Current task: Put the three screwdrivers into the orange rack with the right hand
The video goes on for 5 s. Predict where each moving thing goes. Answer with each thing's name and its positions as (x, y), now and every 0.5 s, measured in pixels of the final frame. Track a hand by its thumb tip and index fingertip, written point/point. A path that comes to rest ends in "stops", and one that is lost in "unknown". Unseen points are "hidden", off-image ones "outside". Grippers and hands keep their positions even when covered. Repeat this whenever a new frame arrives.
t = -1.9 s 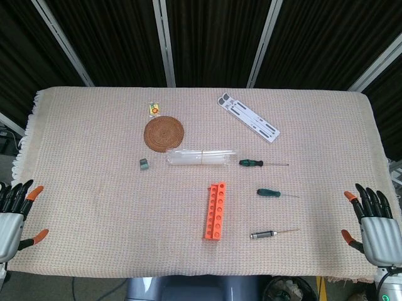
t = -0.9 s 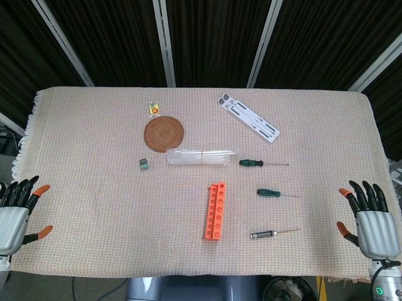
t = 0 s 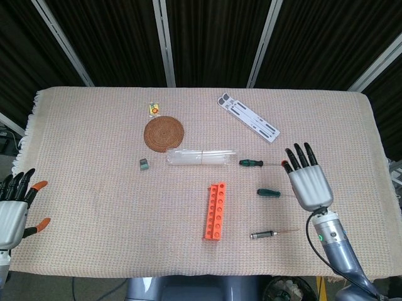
green and black screwdriver: (260, 164) (260, 164) (260, 164) (260, 164) (260, 164) (260, 168) (260, 171) (260, 171) (260, 170) (259, 169) (252, 167)
left robot hand: (50, 219)/(47, 182) (48, 219)/(46, 183) (47, 219)/(45, 183) (46, 220)/(44, 184) (44, 220)/(41, 185) (43, 220)/(41, 185) (43, 219)/(40, 185) (42, 219)/(39, 184) (42, 219)/(39, 184) (43, 218)/(39, 184) (46, 218)/(43, 184)
right robot hand: (295, 188)/(282, 163) (271, 168)/(259, 146) (266, 166)/(258, 146) (261, 168)/(255, 153) (259, 168)/(255, 155) (256, 173)/(252, 161) (254, 175)/(250, 163) (252, 176)/(249, 164) (251, 175)/(248, 167) (250, 175)/(247, 166) (246, 171)/(244, 162)

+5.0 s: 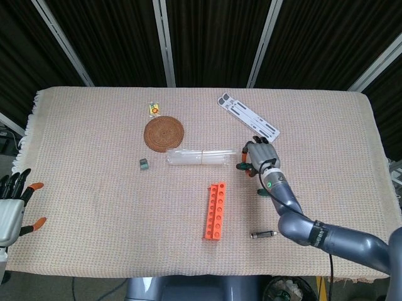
green and black screwdriver: (252, 167) (237, 183) (235, 192) (233, 204) (231, 216) (229, 224) (228, 227) (227, 231) (223, 232) stops
left robot hand: (46, 218)/(43, 184) (48, 219)/(46, 186) (50, 221)/(49, 187) (51, 222)/(50, 188) (51, 223)/(51, 189) (52, 223)/(52, 189) (53, 224)/(53, 190) stops
right robot hand: (246, 171)/(244, 162) (236, 187)/(235, 174) (236, 195)/(233, 184) (236, 207)/(231, 196) (233, 221)/(229, 210) (231, 229)/(227, 218) (231, 232)/(226, 222) (229, 236)/(225, 226) (224, 238)/(219, 228) (222, 238)/(217, 228) (222, 238)/(213, 225)

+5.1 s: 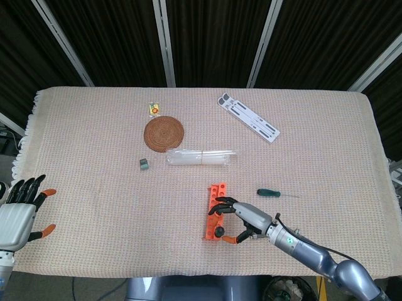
right robot hand: (222, 238)/(212, 224) (224, 238)/(210, 219) (237, 208)/(228, 189) (263, 181)/(258, 166) (271, 184)/(264, 171) (270, 193)/(263, 182) (270, 196)/(262, 186) (269, 200)/(263, 191) (267, 203)/(261, 193) stops

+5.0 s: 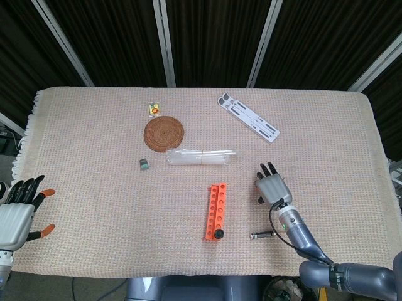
teal-handled screwdriver: (271, 194) (256, 197) (241, 198) (237, 208) (234, 216) (233, 211) (231, 210) (228, 211) stops
right robot hand: (264, 203)/(259, 194) (253, 204)/(250, 194) (241, 203)/(241, 191) (239, 213)/(239, 200) (236, 221)/(234, 208) (235, 216)/(233, 204) (232, 214)/(231, 203) (229, 216)/(227, 204) (227, 216)/(225, 204) (230, 216)/(228, 204) (231, 218)/(228, 206)

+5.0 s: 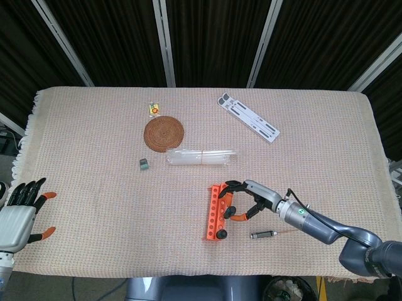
teal-handled screwdriver: (229, 213) (225, 218) (215, 217) stops
right robot hand: (231, 218)/(228, 206) (227, 223)/(223, 213) (228, 222)/(217, 203) (242, 218)/(231, 196) (263, 220)/(254, 201) (269, 226)/(260, 210) (268, 234)/(258, 220) (267, 240)/(257, 228) (263, 241)/(256, 232) (260, 239)/(254, 231) (258, 236)/(254, 229)

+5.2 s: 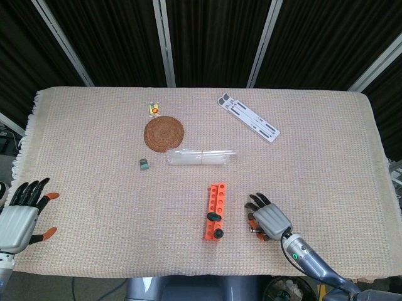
black and silver screwdriver: (270, 231) (270, 230) (270, 229) (269, 228) (268, 225) (268, 224) (268, 220) (263, 217) (253, 212) (231, 198) (225, 187)
right robot hand: (258, 235)/(255, 228) (259, 232)/(256, 226) (261, 230)/(257, 225) (258, 230)/(255, 225) (257, 228)/(252, 222) (258, 228)/(250, 218) (257, 228)/(251, 222) (253, 225)/(249, 219) (246, 217)/(243, 210) (234, 199)/(232, 190) (228, 188)/(225, 178)

